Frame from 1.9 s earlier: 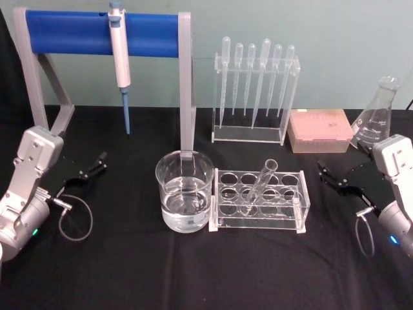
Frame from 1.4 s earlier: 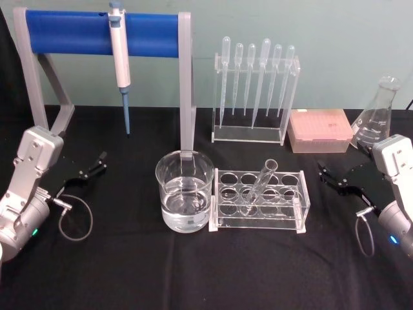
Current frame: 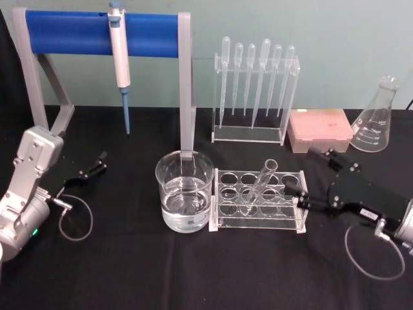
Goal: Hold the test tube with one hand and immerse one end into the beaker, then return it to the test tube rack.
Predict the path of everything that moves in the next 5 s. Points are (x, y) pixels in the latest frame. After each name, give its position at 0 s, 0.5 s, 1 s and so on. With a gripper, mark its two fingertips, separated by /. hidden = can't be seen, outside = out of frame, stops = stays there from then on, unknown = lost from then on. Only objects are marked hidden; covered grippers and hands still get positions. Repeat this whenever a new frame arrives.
glass test tube: (259, 187) (259, 187) (259, 187) (259, 187) (260, 187) (261, 185) (266, 176) (267, 155) (267, 139) (264, 132) (264, 131)
robot's right gripper: (287, 190)/(309, 156) (266, 205)/(282, 167) (254, 193)/(271, 158) (252, 192)/(268, 157) (255, 183)/(264, 164) (259, 178)/(263, 169) (265, 166)/(269, 156) (268, 137)/(270, 127) (263, 121)/(265, 112) (259, 115)/(262, 106) (259, 115)/(262, 105)

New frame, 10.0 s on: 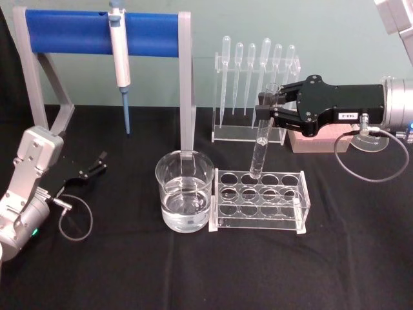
glass test tube: (264, 131) (264, 131) (264, 131) (263, 127) (238, 111) (205, 104) (192, 127) (189, 148) (187, 161) (186, 169) (186, 172)
robot's right gripper: (260, 114)/(262, 105) (260, 114)/(262, 105) (260, 114)/(262, 105) (260, 114)/(262, 105) (237, 86)/(239, 76) (195, 89)/(196, 78) (185, 112)/(187, 102) (183, 133)/(184, 123) (181, 146)/(183, 136) (179, 154)/(182, 144) (176, 161)/(180, 152)

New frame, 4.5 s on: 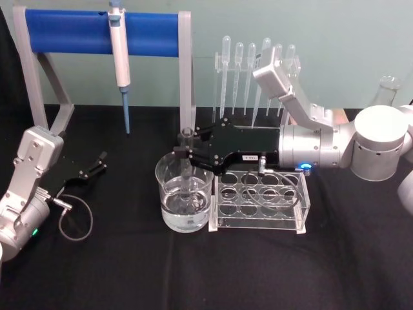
glass test tube: (186, 169) (186, 172) (185, 175) stops
robot's right gripper: (179, 154)/(182, 144) (176, 161)/(180, 152) (177, 165)/(180, 156) stops

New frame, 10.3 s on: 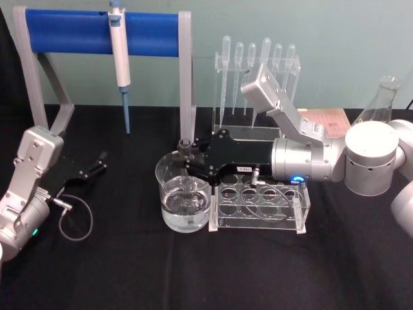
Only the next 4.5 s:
glass test tube: (185, 177) (185, 177) (185, 177) (186, 174) (190, 152) (202, 136) (225, 140) (249, 154) (258, 157) (259, 159)
robot's right gripper: (178, 164)/(181, 154) (178, 164)/(181, 154) (178, 164)/(181, 154) (178, 164)/(181, 154) (177, 140)/(181, 129) (190, 125)/(194, 113) (220, 131)/(225, 119) (247, 142)/(253, 131) (254, 144)/(260, 134) (253, 144)/(259, 135)

